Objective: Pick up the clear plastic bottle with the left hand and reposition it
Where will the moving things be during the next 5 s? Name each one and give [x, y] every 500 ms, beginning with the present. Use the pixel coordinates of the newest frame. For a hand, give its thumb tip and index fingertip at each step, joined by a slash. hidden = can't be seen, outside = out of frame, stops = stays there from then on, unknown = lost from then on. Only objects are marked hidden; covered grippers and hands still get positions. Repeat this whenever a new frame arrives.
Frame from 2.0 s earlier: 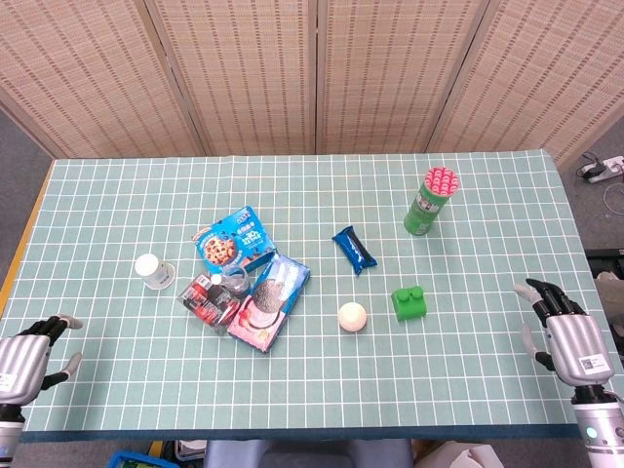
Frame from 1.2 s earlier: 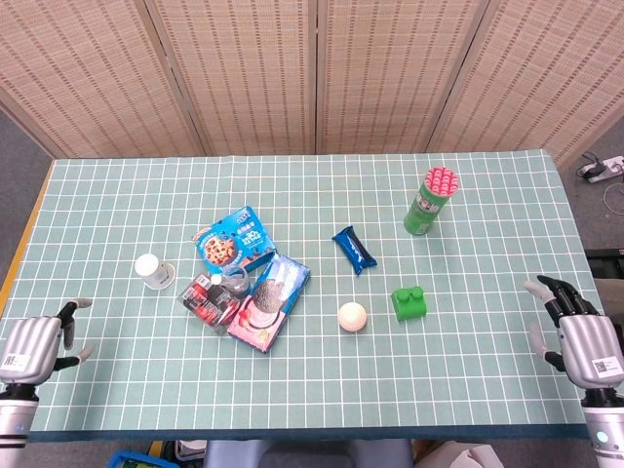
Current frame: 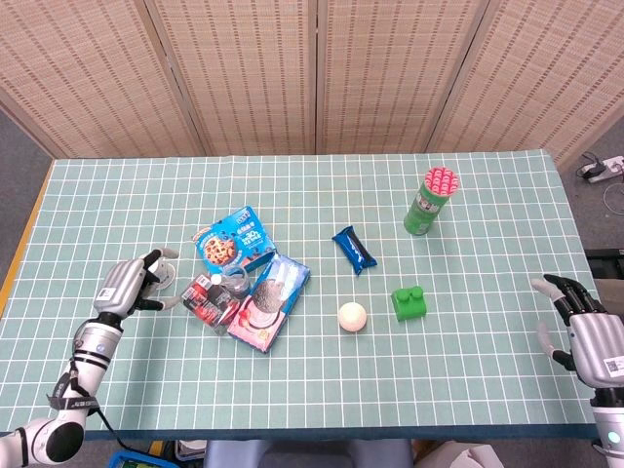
clear plastic tube bottle with white cap: [228, 282] [228, 282] [228, 282] [230, 282] [229, 282] [229, 282] [229, 281] [228, 279] [228, 278] [221, 271] [201, 263]
left hand: [179, 298]/[177, 254] [211, 298]/[210, 257] [233, 296]/[234, 259] [240, 291]/[239, 262] [240, 287]/[237, 269] [240, 284]/[237, 270] [239, 279]/[236, 271] [238, 276]/[235, 272] [238, 274]/[235, 270] [230, 264]/[227, 260] [207, 257]/[203, 254]

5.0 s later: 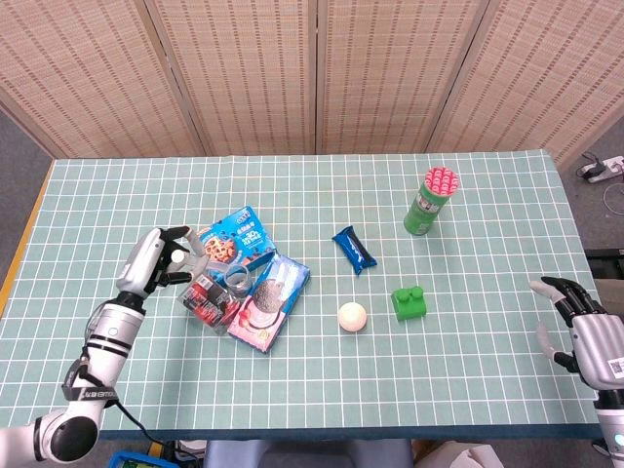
clear plastic tube bottle with white cap: [201, 263] [149, 270] [112, 282] [103, 282] [108, 279] [106, 280] [109, 278] [108, 282] [115, 281] [106, 278] [132, 265]
left hand: [207, 257]/[203, 254] [157, 264]/[152, 261] [124, 277]/[119, 274] [114, 277]/[109, 274] [112, 271]/[107, 269] [114, 273]/[109, 271] [110, 269]/[104, 267] [115, 276]/[111, 274] [116, 272]/[111, 270] [117, 271]/[112, 270] [139, 258]/[134, 256]

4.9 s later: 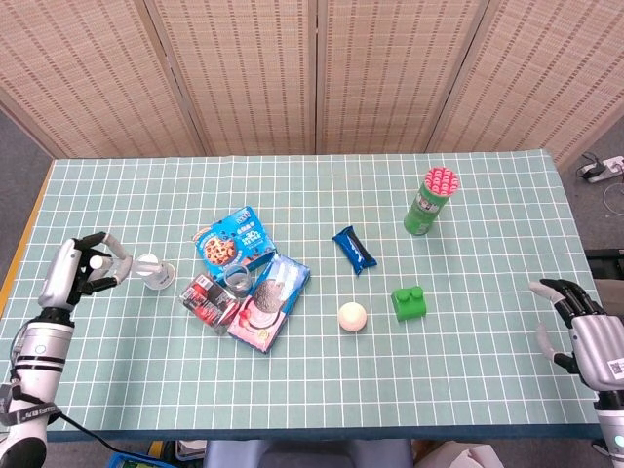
clear plastic tube bottle with white cap: [124, 265] [166, 266] [201, 266] [214, 267] [217, 270] [222, 274] [228, 276] [232, 279] stops
left hand: [131, 257]/[126, 256] [173, 258]/[168, 256] [207, 259]/[203, 256] [220, 262]/[216, 259] [223, 264]/[219, 261] [228, 266]/[223, 263] [235, 270]/[231, 267] [240, 274]/[239, 263] [241, 288]/[237, 245] [220, 300]/[213, 246] [173, 315]/[169, 268]

